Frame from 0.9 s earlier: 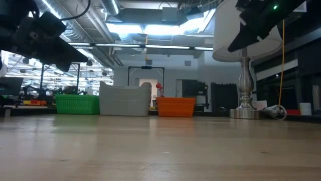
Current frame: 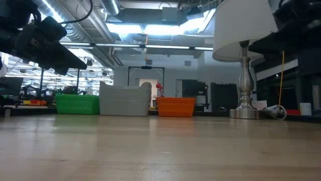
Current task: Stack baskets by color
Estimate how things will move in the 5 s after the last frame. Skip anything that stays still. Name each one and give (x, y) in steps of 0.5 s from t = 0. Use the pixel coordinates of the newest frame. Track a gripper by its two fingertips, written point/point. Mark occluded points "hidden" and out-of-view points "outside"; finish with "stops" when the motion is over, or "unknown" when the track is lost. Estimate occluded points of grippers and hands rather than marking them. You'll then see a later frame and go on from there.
robot's right gripper: (250, 46)/(247, 48) (259, 55)/(254, 57) (264, 63)/(258, 65) (270, 67)/(263, 67) (269, 63)/(262, 65) (269, 63)/(262, 65) (265, 37)/(259, 40) stops

